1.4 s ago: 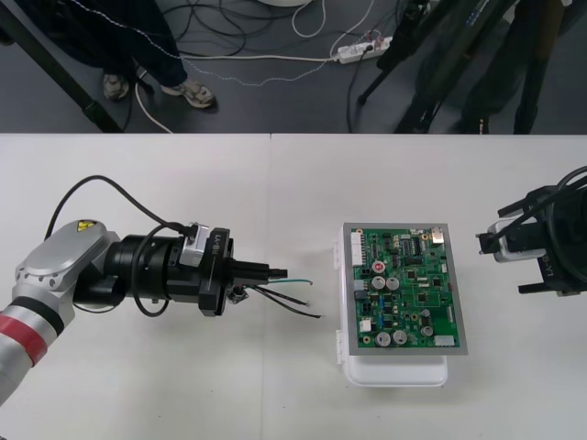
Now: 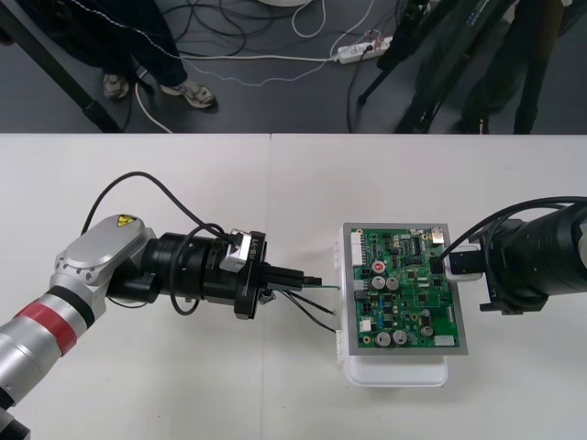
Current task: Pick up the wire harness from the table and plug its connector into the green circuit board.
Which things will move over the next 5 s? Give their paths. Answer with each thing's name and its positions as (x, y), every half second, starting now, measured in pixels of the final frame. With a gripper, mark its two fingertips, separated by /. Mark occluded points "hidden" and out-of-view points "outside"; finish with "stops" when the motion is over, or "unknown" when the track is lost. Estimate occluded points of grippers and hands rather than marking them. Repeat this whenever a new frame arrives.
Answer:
wire harness with black connector: (297, 299) (303, 301) (309, 303) stops
robot's left gripper: (301, 286)/(301, 284) (311, 287)/(311, 286) (323, 294)/(323, 292) (333, 295)/(333, 293) (333, 295)/(333, 293) (334, 299)/(334, 297) (339, 298)/(339, 296) (341, 298)/(341, 296) (343, 298)/(343, 297) (342, 304)/(343, 283) (292, 287)/(293, 262)
robot's right gripper: (484, 302)/(473, 243) (477, 305)/(468, 247) (471, 309)/(461, 251) (461, 310)/(451, 252) (460, 312)/(451, 254) (458, 312)/(451, 255) (457, 314)/(453, 256) (458, 314)/(453, 256) (458, 315)/(453, 257) (459, 315)/(453, 257) (492, 328)/(482, 268)

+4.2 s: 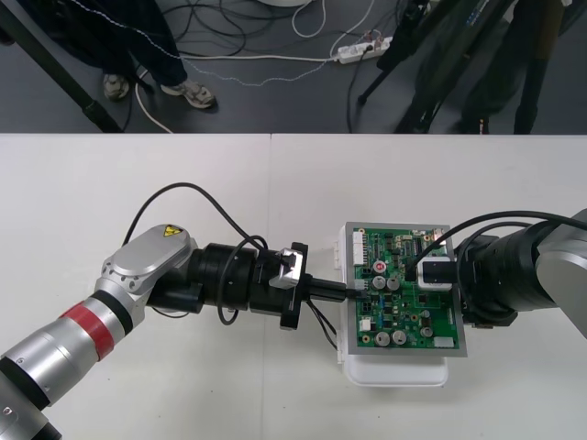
robot's left gripper: (343, 298)/(343, 297) (331, 300)/(332, 273) (265, 269)/(266, 245) (199, 205)/(201, 177) (168, 198)/(177, 158) (141, 187)/(157, 113) (139, 178)/(154, 101) stops
robot's right gripper: (458, 315)/(453, 257) (466, 321)/(459, 263) (507, 329)/(497, 268) (506, 309)/(496, 239) (515, 280)/(498, 202) (516, 240)/(494, 158) (519, 241)/(494, 156) (529, 283)/(491, 191) stops

